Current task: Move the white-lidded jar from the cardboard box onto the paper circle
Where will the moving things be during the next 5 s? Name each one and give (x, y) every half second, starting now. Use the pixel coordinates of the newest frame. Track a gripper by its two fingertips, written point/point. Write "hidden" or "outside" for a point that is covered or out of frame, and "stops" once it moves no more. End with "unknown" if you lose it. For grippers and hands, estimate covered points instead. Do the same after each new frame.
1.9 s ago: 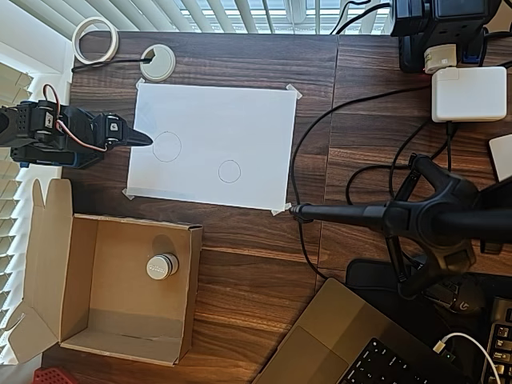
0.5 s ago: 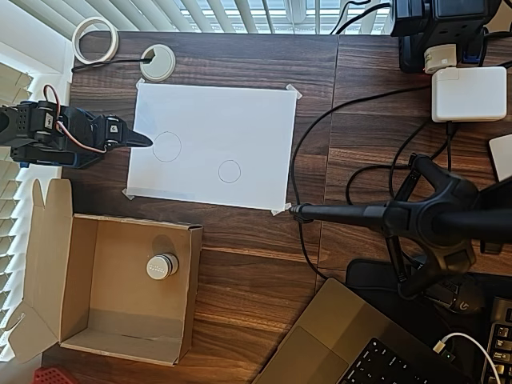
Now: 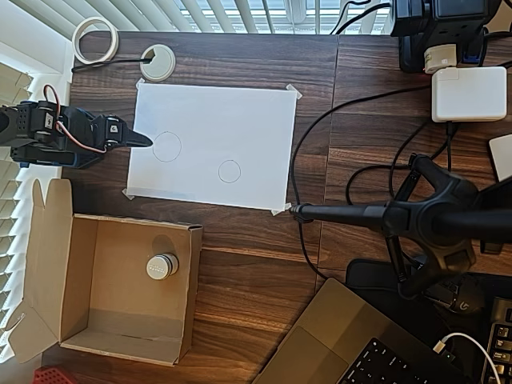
black robot gripper: (153, 142)/(150, 145) (153, 142)/(150, 144) (160, 138)/(155, 145) (169, 134)/(160, 146) (163, 132)/(156, 155) (166, 220)/(146, 241) (175, 256)/(150, 277) (185, 273)/(159, 295) (188, 264)/(162, 288) (186, 257)/(162, 281) (182, 259)/(160, 281)

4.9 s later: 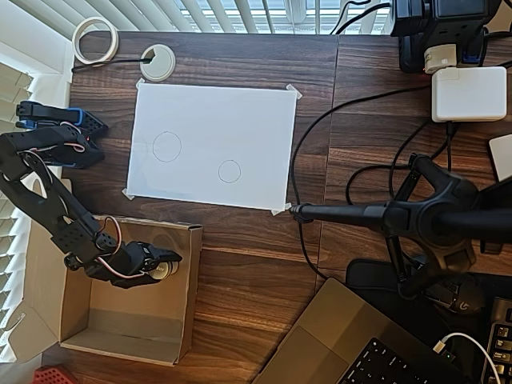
small white-lidded jar: (162, 266) (162, 266) (161, 267) (154, 271) (170, 240) (201, 185) (218, 158) (221, 165) (222, 169) stops
black robot gripper: (182, 258)/(160, 281) (180, 260)/(160, 280) (178, 262)/(159, 282) (174, 266)/(154, 288) (191, 233)/(172, 261) (221, 172)/(210, 205) (236, 143)/(229, 174) (238, 152)/(231, 181) (238, 157)/(231, 184) stops

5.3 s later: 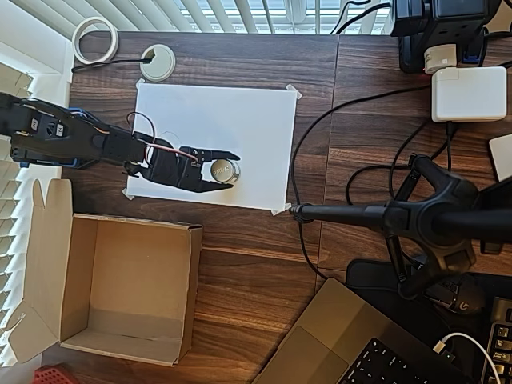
black robot gripper: (240, 158)/(234, 186) (240, 158)/(234, 186) (240, 158)/(234, 186) (236, 145)/(229, 178) (206, 127)/(202, 154) (179, 132)/(176, 145) (161, 142)/(159, 145) (155, 142)/(153, 144) stops

